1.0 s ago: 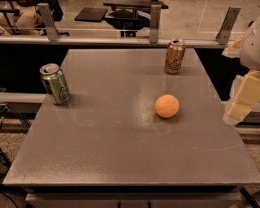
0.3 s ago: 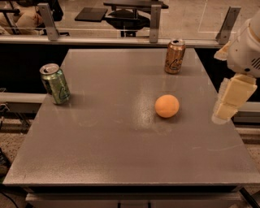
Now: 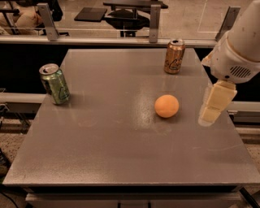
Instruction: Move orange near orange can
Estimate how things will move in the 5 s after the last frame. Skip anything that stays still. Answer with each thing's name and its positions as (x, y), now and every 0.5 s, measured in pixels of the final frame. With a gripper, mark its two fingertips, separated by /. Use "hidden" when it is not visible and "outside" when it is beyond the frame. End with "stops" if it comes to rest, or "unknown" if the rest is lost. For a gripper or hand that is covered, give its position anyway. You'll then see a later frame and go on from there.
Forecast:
orange fruit: (167, 106) (167, 106) (167, 106) (167, 106) (167, 108) (171, 101) (180, 90) (189, 80) (191, 73) (187, 74) (184, 76)
robot gripper: (204, 123)/(204, 107) (190, 127)/(190, 110) (178, 131)/(179, 113) (171, 129)/(173, 105) (167, 121)/(168, 103) (170, 113)/(171, 97) (178, 101)/(178, 87) (185, 89)/(185, 76) (187, 81)/(187, 70) (183, 82)/(183, 71) (180, 84)/(180, 73)

